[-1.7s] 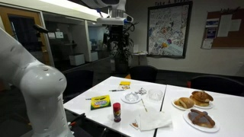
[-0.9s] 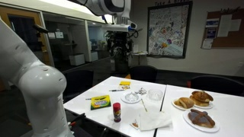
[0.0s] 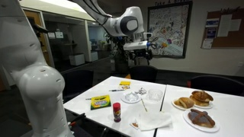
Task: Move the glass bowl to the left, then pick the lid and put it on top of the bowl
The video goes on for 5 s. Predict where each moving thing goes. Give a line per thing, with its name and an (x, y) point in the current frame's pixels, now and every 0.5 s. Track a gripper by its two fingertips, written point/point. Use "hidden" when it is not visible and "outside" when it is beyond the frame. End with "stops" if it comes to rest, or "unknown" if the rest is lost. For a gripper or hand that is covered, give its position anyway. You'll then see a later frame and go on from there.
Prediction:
gripper: (149, 64)/(137, 65) (151, 70)/(139, 70) (153, 70)/(141, 70) (150, 71)/(139, 72) (150, 78)/(139, 79) (154, 79)/(144, 81) (156, 83)/(147, 84) (159, 86)/(150, 88) (162, 82)/(155, 86) (159, 81)/(152, 86) (158, 87)/(150, 91)

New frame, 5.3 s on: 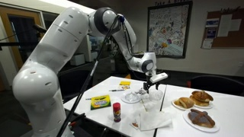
glass bowl: (155, 95) (155, 95) (155, 95) (156, 94) (152, 88) (142, 85) (137, 86) (134, 87) (126, 89) (117, 90) (114, 92)
gripper: (157, 89)/(149, 93) (158, 92)/(150, 96) (157, 97)/(154, 99) (155, 97)/(154, 98) (150, 90)/(149, 91) (139, 88)/(139, 88) (135, 88)/(135, 89) (133, 90)/(133, 90) (126, 91)/(125, 91) (117, 90)/(117, 91) (112, 94)/(112, 95)

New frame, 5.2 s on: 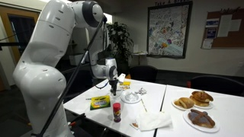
glass lid: (132, 97) (132, 97) (132, 97) (132, 97) (132, 97) (132, 97) (132, 97) (132, 97) (132, 97) (132, 96) (129, 93)
gripper: (115, 94)/(115, 95) (116, 95)/(115, 95) (114, 94)/(114, 96) (115, 87)/(114, 92) (124, 83)/(121, 89) (132, 85)/(129, 91) (135, 88)/(131, 94) (134, 92)/(130, 96) (133, 93)/(131, 94) (132, 92)/(131, 93) (129, 89)/(128, 89)

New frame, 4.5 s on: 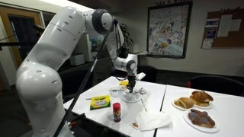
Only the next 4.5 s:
glass lid: (132, 96) (128, 92) (128, 87) (124, 86) (116, 86) (114, 88) (115, 89) (116, 90) (117, 91) (117, 92)
gripper: (132, 92)/(131, 92) (128, 88)/(128, 89) (129, 83)/(128, 83) (125, 81)/(124, 81) (116, 82)/(116, 83) (114, 85)/(113, 85) (115, 85)/(115, 85) (116, 85)/(115, 86) (117, 86)/(117, 87) (118, 87)/(117, 89)

